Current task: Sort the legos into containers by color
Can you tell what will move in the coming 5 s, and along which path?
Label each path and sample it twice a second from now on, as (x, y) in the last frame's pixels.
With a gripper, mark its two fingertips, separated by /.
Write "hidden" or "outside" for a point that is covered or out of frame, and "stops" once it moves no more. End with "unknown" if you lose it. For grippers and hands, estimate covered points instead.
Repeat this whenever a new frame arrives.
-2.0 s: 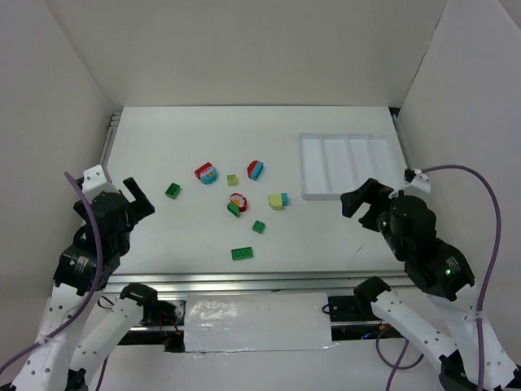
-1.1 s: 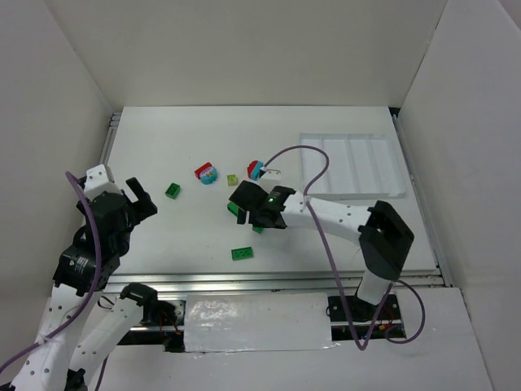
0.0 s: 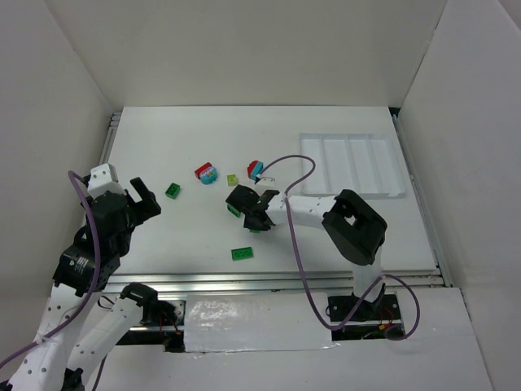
small square green brick: (256, 227) hidden (309, 154) (313, 158) hidden (317, 159) stops
long green brick: (242, 253) (242, 253) (242, 253) (242, 253) (242, 253) (242, 253) hidden hidden hidden hidden (313, 160)
robot's right gripper: (254, 223)/(261, 224) (276, 173)/(287, 175) (307, 149)/(316, 152) (301, 143)/(321, 150) (269, 168)/(296, 171) (233, 236)/(262, 231) (232, 254)/(259, 246) (229, 256)/(253, 249) (238, 243)/(258, 239) (310, 141)/(328, 151) (307, 153)/(324, 161)

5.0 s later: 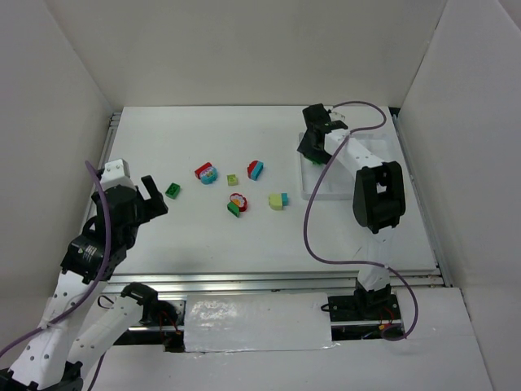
red flower brick: (239, 202) (239, 202) (239, 202) (239, 202) (239, 202) (242, 205) (240, 214) (227, 219) (233, 213) stops
green sloped brick: (234, 209) (234, 209) (234, 209) (234, 209) (234, 210) (239, 213) hidden (224, 232) hidden (232, 226) (233, 226)
robot's left gripper: (129, 204)/(161, 193) (127, 204)/(159, 193) (125, 208)/(157, 196) (129, 206)/(160, 196) (132, 205)/(163, 195) (132, 205)/(163, 196) (165, 203)/(192, 195) (218, 212)/(230, 204) (230, 218)/(235, 215) (230, 215)/(234, 213) (231, 212)/(232, 214)
robot's right gripper: (307, 153)/(324, 161) (304, 152)/(325, 162) (236, 178)/(261, 174) (228, 213)/(248, 200) (225, 209)/(243, 196) (232, 212)/(247, 200) (227, 223)/(242, 208) (221, 232)/(236, 215) (223, 228)/(239, 212) (230, 238)/(246, 216) (245, 247)/(247, 230)

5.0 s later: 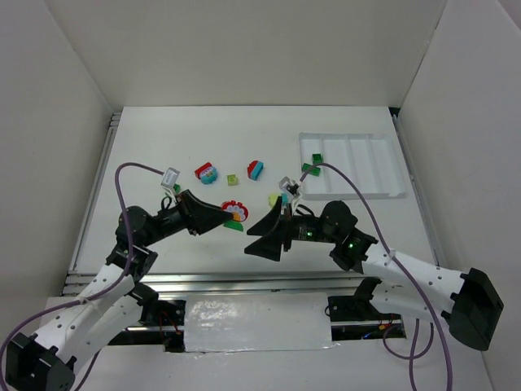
red flower brick: (234, 212) (231, 213) (229, 214) (222, 203) (198, 188) (185, 199) (177, 208) (201, 222) (226, 237) (241, 224) (275, 191)
green sloped brick: (234, 226) (230, 228) (227, 229) (231, 236) (267, 199) (292, 184) (309, 176) (308, 179) stops
robot's left gripper: (231, 212)/(232, 214) (228, 213)/(227, 217) (226, 213)/(226, 217) (222, 203)/(223, 207) (187, 192)/(197, 191) (166, 207)/(178, 206) (169, 209)/(181, 207) (218, 219)/(223, 224) (223, 232)/(223, 241) (225, 231)/(226, 238) (201, 199)/(221, 203)
robot's right gripper: (245, 247)/(247, 230) (234, 231)/(233, 222) (226, 232)/(226, 227) (227, 252)/(227, 245) (275, 195)/(284, 195) (306, 163)/(316, 166) (302, 165)/(322, 170) (240, 219)/(249, 208) (240, 240)/(234, 222) (230, 239)/(229, 232) (241, 208)/(245, 205)

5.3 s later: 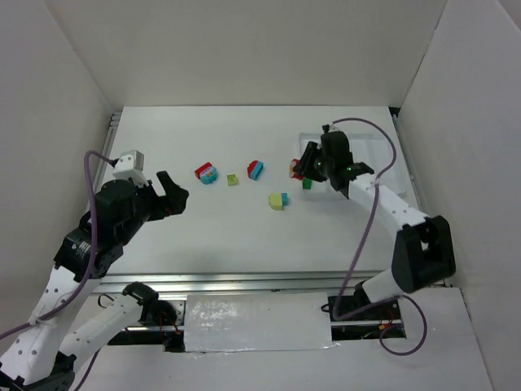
red flower brick: (296, 169) (342, 169) (344, 171) hidden hidden hidden hidden hidden hidden (344, 173) (344, 173)
green rectangular brick: hidden (173, 191) (173, 191) (173, 191) (173, 191) (173, 191) (174, 190) (177, 190) (186, 190) (198, 191) hidden
robot's left gripper: (159, 196)/(188, 191) (151, 209)/(182, 205) (151, 210)/(182, 205) (135, 207)/(160, 191) (155, 198)/(178, 185) (163, 195)/(185, 187) (165, 193)/(186, 187) (166, 192)/(185, 185) (169, 192)/(185, 186) (188, 192)/(205, 185) (244, 201)/(259, 191)
robot's right gripper: (296, 169)/(304, 171) (339, 165)/(348, 169) (328, 157)/(348, 165) (286, 184)/(311, 187) (279, 200)/(300, 200) (278, 202)/(299, 201) (279, 205)/(299, 204) (278, 206)/(299, 205) (278, 207)/(298, 206) (263, 215)/(280, 214) (241, 207)/(257, 204)

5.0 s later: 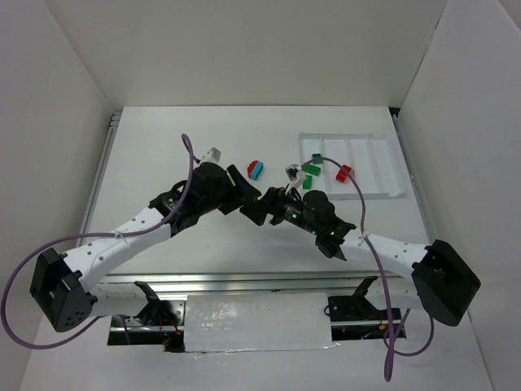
green rectangular brick: hidden hidden (269, 194) hidden (318, 180) hidden hidden (318, 180) stops
lime and blue brick stack: hidden hidden (279, 200) (279, 200) (279, 200) (279, 200) (279, 204) (279, 209) (267, 217) hidden hidden
lime rounded brick: hidden hidden hidden (275, 205) (275, 205) (275, 205) (276, 209) (277, 214) (265, 222) hidden hidden
robot's left gripper: (244, 201)/(259, 191) (252, 204)/(266, 194) (244, 186)/(267, 171) (177, 189)/(202, 174) (181, 204)/(207, 193) (190, 212)/(215, 203) (191, 219)/(217, 211) (194, 220)/(220, 212) (225, 223)/(243, 213) (248, 225)/(255, 222) (249, 224)/(256, 221)
robot's right gripper: (241, 207)/(257, 204) (251, 203)/(256, 202) (258, 204)/(263, 203) (306, 163)/(312, 166) (304, 167)/(322, 176) (270, 181)/(296, 184) (266, 200)/(292, 199) (270, 204)/(288, 203) (236, 228)/(251, 215) (236, 234)/(250, 218) (234, 234)/(255, 214)

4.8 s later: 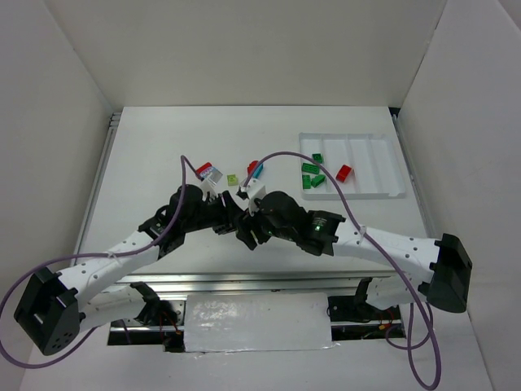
lime and blue brick stack: hidden hidden (252, 228) (252, 228) (250, 227) (249, 225) (253, 214) (254, 213) (262, 208) (272, 206) (276, 207)
robot's left gripper: (250, 225)/(257, 221) (251, 219)/(257, 217) (255, 221)/(258, 224) (256, 219)/(257, 224) (254, 216)/(255, 224) (252, 202)/(258, 214) (251, 215)/(253, 224) (251, 218)/(252, 224) (251, 217)/(252, 224) (252, 217)/(253, 223) (255, 206)/(259, 211)
robot's right gripper: (237, 233)/(253, 218) (240, 231)/(258, 214) (255, 237)/(258, 218) (254, 237)/(254, 228) (252, 234)/(251, 228) (250, 228)/(250, 222) (252, 223)/(252, 217) (253, 224)/(252, 218) (260, 219)/(260, 213) (272, 210)/(277, 204) (286, 204)/(293, 200)

